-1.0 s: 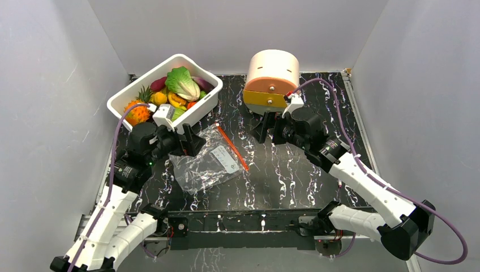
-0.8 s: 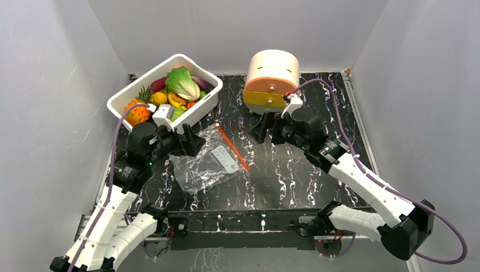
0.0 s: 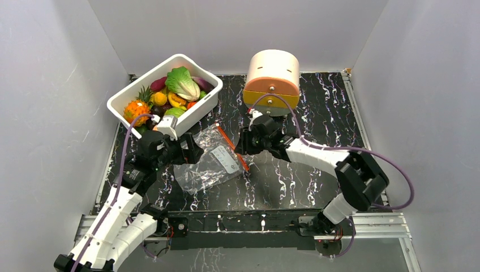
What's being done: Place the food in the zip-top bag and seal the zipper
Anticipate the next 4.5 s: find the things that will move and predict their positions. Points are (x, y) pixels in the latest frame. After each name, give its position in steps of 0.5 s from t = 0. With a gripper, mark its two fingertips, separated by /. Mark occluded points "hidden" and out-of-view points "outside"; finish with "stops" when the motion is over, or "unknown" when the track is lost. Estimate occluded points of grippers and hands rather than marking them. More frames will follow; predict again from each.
robot's left gripper: (184, 149)/(203, 150) (182, 146)/(202, 148) (182, 146)/(202, 148) (183, 146)/(202, 149) (185, 147)/(204, 150) (199, 140)/(215, 139) (214, 134)/(227, 131) (217, 130)/(230, 127) (216, 134)/(224, 133) (220, 134)/(221, 134)
robot's right gripper: (236, 150)/(240, 149) (226, 145)/(233, 143) (227, 148)/(234, 145) (230, 148)/(231, 148) (236, 150)/(236, 150) (238, 143)/(238, 143) (235, 144)/(235, 144) (227, 144)/(227, 144) stops

